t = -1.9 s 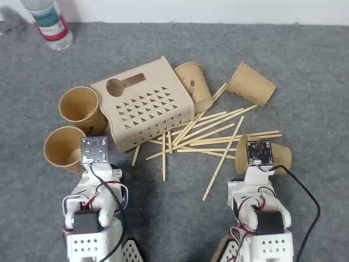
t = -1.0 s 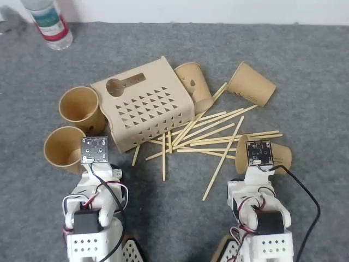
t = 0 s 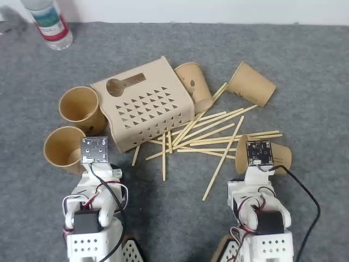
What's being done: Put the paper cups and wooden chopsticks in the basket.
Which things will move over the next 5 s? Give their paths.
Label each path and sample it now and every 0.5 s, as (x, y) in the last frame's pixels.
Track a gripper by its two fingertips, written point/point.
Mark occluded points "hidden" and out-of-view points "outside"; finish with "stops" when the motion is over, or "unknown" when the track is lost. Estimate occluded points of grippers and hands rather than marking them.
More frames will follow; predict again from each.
brown paper cup: (263, 156) (263, 156) (263, 156) (264, 156) (265, 154) (267, 152) (278, 145) (281, 144) (283, 149) (285, 154) (287, 158)
left gripper: (107, 168)/(112, 167) (107, 168)/(112, 167) (118, 169)/(123, 169) (141, 175)/(146, 177) (154, 182)/(159, 184) (167, 188)/(171, 191) (137, 160)/(142, 161) (112, 125)/(118, 125) (90, 121)/(95, 120) (69, 125)/(73, 124) (58, 127)/(64, 125)
right gripper: (243, 181)/(238, 181) (243, 181)/(238, 181) (243, 181)/(238, 181) (244, 180)/(238, 180) (246, 176)/(241, 176) (249, 172)/(244, 172) (266, 164)/(260, 164) (269, 139)/(265, 139) (260, 134)/(255, 134) (248, 135)/(243, 136) (242, 138)/(236, 138)

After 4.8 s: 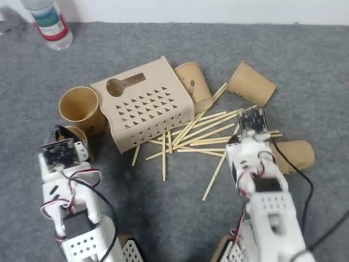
left gripper: (56, 127)/(59, 126) (61, 127)/(72, 124) (65, 127)/(81, 123) (62, 130)/(78, 126) (59, 130)/(79, 123) (57, 129)/(80, 121) (57, 131)/(81, 121) (58, 132)/(83, 121) stops
right gripper: (240, 136)/(235, 137) (244, 140)/(238, 141) (246, 143)/(241, 143) stops

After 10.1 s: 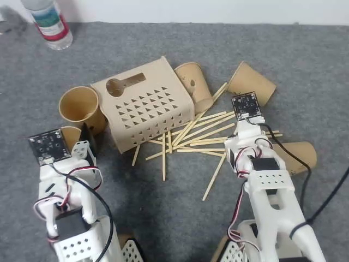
left gripper: (59, 133)/(85, 122) (59, 133)/(85, 122) (59, 133)/(85, 122) (59, 133)/(85, 122) (60, 132)/(87, 122) (62, 131)/(90, 122) (60, 131)/(91, 122) (57, 132)/(87, 122) (59, 132)/(64, 130) (58, 132)/(94, 121) (59, 132)/(66, 129)

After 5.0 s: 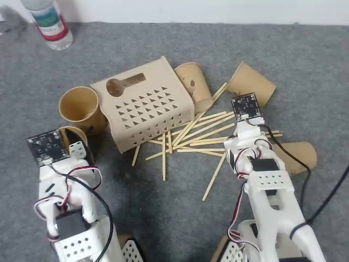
left gripper: (59, 132)/(66, 129) (58, 132)/(91, 121) (59, 132)/(87, 123) (59, 132)/(74, 127) (59, 132)/(87, 124) (58, 132)/(93, 122) (59, 132)/(74, 127) (59, 131)/(67, 129) (60, 131)/(74, 126) (60, 131)/(73, 127) (66, 130)/(80, 127)

